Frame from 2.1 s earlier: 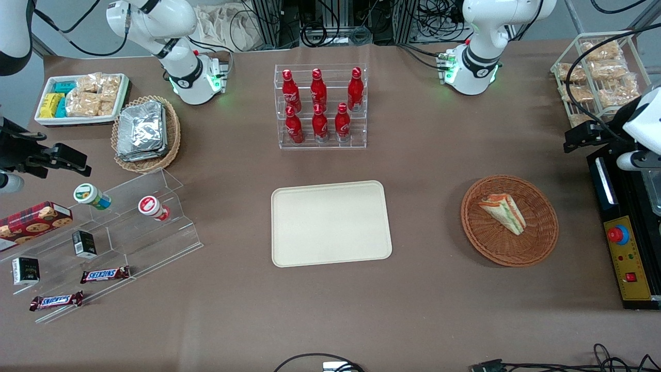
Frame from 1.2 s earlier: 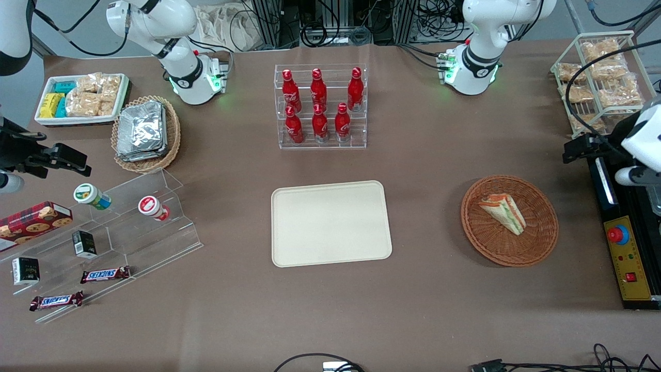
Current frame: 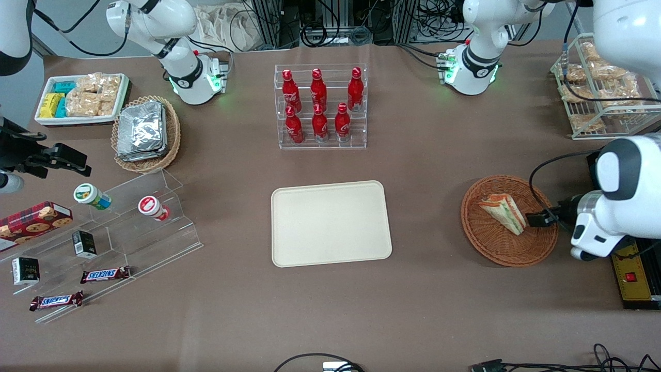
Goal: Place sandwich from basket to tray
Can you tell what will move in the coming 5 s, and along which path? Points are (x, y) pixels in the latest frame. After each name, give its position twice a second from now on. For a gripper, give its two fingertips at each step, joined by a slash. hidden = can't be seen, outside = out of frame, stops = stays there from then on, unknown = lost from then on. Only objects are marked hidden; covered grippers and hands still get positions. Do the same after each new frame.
wrapped triangular sandwich: (504, 213) (504, 213) (504, 213) (504, 213) (504, 213) (498, 213) (489, 212) (480, 212) (436, 209) hidden hidden
gripper: (528, 216)/(558, 204) (514, 223)/(540, 210) (505, 224)/(530, 211) (498, 221)/(521, 208) (492, 219)/(514, 206) (496, 216)/(507, 210) (502, 215)/(508, 212) (494, 216)/(502, 214) (429, 211)/(437, 210) (388, 208)/(396, 208) (375, 210)/(382, 211)

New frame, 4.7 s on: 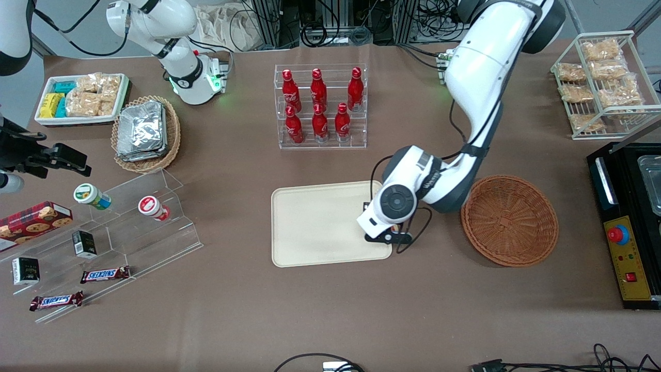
gripper: (381, 209)/(388, 210) (372, 211)/(379, 212) (363, 211)/(377, 213) (357, 216)/(384, 219) (381, 221)/(414, 223) (427, 191)/(467, 190) (522, 178)/(569, 179) (562, 169)/(610, 171) (558, 163)/(603, 165) (556, 154)/(601, 156) (549, 151)/(592, 151)

